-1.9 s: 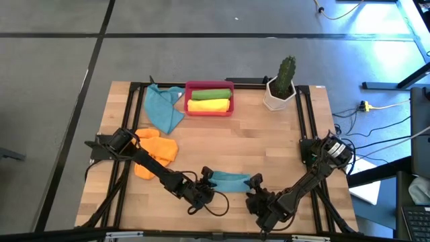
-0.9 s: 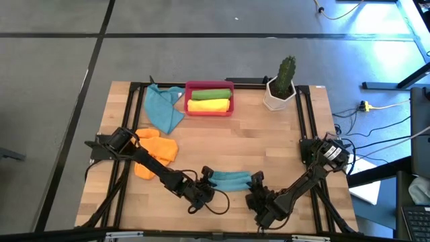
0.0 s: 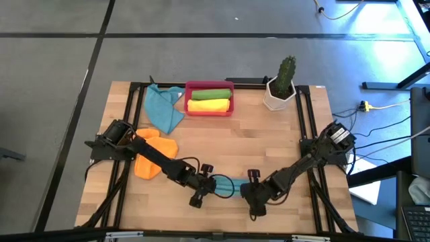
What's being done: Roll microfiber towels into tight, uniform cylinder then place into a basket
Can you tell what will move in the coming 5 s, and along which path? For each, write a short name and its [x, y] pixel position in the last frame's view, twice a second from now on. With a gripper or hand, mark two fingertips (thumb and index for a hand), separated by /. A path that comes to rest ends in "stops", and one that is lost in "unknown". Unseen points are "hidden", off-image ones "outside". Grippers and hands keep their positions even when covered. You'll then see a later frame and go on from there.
blue microfiber towel: [230, 186] [230, 186] [227, 183] [224, 182] [222, 178] [222, 175] stops
robot's left gripper: [210, 191]/[210, 191] [209, 192]/[209, 192] [209, 189]/[209, 189] [205, 183]/[205, 183] [205, 179]/[205, 179] [205, 177]/[205, 179] [206, 173]/[205, 176] [209, 174]/[208, 179] [211, 188]/[209, 193] [212, 177]/[208, 188] [212, 174]/[209, 184]
robot's right gripper: [248, 196]/[247, 195] [247, 193]/[247, 192] [247, 189]/[247, 189] [243, 185]/[243, 184] [242, 181]/[242, 180] stops

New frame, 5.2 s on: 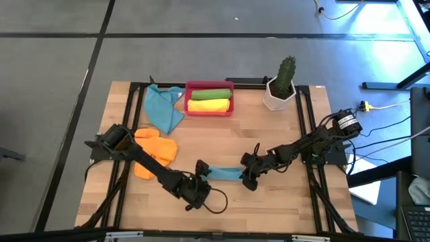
robot's left gripper: [211, 171]/[207, 181] [211, 165]/[208, 175] [210, 163]/[207, 172] [210, 163]/[206, 169] [209, 168]/[208, 169] stops
robot's right gripper: [243, 179]/[243, 178] [243, 179]/[243, 178] [243, 179]/[243, 178] [243, 179]/[243, 178] [242, 179]/[242, 178] [244, 177]/[244, 168] [246, 185]/[244, 173] [240, 189]/[237, 179] [241, 178]/[240, 168] stops

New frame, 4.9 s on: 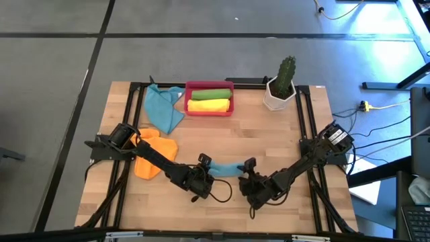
blue microfiber towel: [226, 169] [225, 169] [225, 168] [224, 166] [219, 143] [215, 113] [212, 94] [211, 88] [209, 86] [210, 89] [211, 89]
hand on the left: outside outside outside outside outside outside [165, 241]/[162, 235] [164, 235]/[160, 226] [163, 226]/[160, 216] [165, 225]/[161, 214] [168, 225]/[164, 214]
hand on the right: outside outside outside outside outside outside [251, 240]/[255, 232] [248, 234]/[253, 226] [245, 222]/[250, 216] stops
robot's left gripper: [208, 170]/[208, 170] [208, 170]/[208, 170] [208, 170]/[208, 170] [208, 169]/[208, 169] [203, 147]/[203, 147] [196, 110]/[196, 110] [195, 95]/[195, 95] [193, 90]/[193, 90] [192, 87]/[192, 87] [193, 90]/[193, 90] [194, 89]/[194, 94]
robot's right gripper: [239, 178]/[238, 168] [240, 174]/[238, 162] [241, 171]/[240, 164] [240, 164]/[240, 163] [235, 146]/[236, 145] [230, 107]/[230, 106] [227, 94]/[228, 93] [225, 90]/[225, 90] [224, 85]/[224, 85] [225, 90]/[225, 90] [225, 92]/[226, 85]

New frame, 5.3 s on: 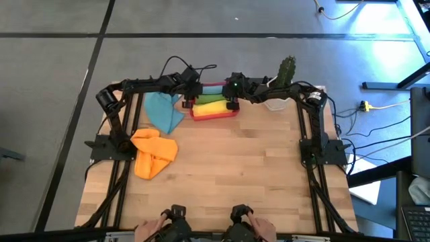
hand on the left: [169, 225]/[165, 214] [171, 225]/[167, 213] [166, 233]/[162, 221] outside outside outside outside outside outside outside outside
hand on the right: [244, 224]/[249, 212] [247, 228]/[253, 216] [253, 235]/[259, 225] outside outside outside outside outside outside outside outside
robot's left gripper: [195, 90]/[195, 95] [197, 86]/[197, 93] [197, 81]/[197, 89] [205, 98]/[207, 106] [204, 119]/[206, 126] [208, 112]/[211, 119] [210, 116]/[212, 123] [204, 127]/[206, 136] [198, 140]/[198, 149] [196, 148]/[196, 157] [196, 143]/[196, 153]
robot's right gripper: [225, 93]/[226, 86] [226, 91]/[227, 84] [230, 90]/[231, 82] [229, 107]/[229, 104] [229, 119]/[229, 115] [230, 124]/[230, 121] [233, 123]/[233, 119] [237, 147]/[236, 142] [237, 163]/[236, 159] [232, 164]/[231, 160] [229, 157]/[229, 153]

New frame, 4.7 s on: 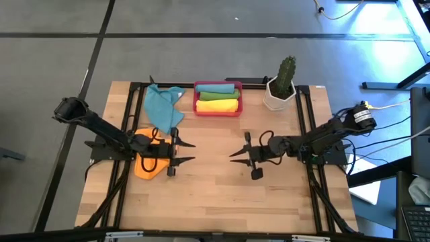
orange microfiber towel: [153, 153] [153, 153] [153, 153] [153, 153] [153, 153] [153, 153] [155, 153] [168, 158] [185, 162] [194, 163] [195, 163]
robot's left gripper: [196, 147]/[196, 157] [197, 141]/[197, 150] [195, 147]/[196, 156] [187, 151]/[188, 160] [174, 156]/[174, 164] [173, 155]/[172, 163] [175, 158]/[175, 159] [195, 154]/[195, 154] [216, 153]/[216, 153] stops
robot's right gripper: [230, 161]/[230, 157] [229, 157]/[229, 153] [230, 162]/[230, 158] [231, 164]/[230, 160] [231, 164]/[230, 160] [231, 164]/[230, 160] [231, 164]/[230, 160] [231, 163]/[230, 159] [219, 170]/[218, 162] [217, 160]/[219, 150] [219, 155]/[220, 150]

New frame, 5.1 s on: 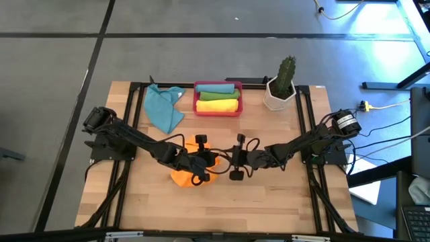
orange microfiber towel: [195, 163] [195, 163] [206, 161] [220, 154] [221, 151] [221, 149] [221, 149] [222, 149] [219, 149] stops
robot's left gripper: [218, 154]/[218, 154] [209, 152]/[209, 154] [190, 151]/[191, 157] [193, 148]/[195, 155] [199, 149]/[202, 157] [202, 142]/[206, 151] [205, 141]/[210, 149] [212, 147]/[217, 156] [231, 159]/[235, 169] [203, 150]/[208, 158] [181, 136]/[188, 143]
robot's right gripper: [219, 155]/[220, 151] [220, 152]/[220, 152] [223, 142]/[223, 142] [228, 132]/[228, 132] [226, 126]/[226, 126] [227, 125]/[227, 124] [227, 124]/[227, 124] [225, 125]/[225, 125] [224, 123]/[224, 123] [224, 124]/[224, 124] [224, 127]/[224, 127]

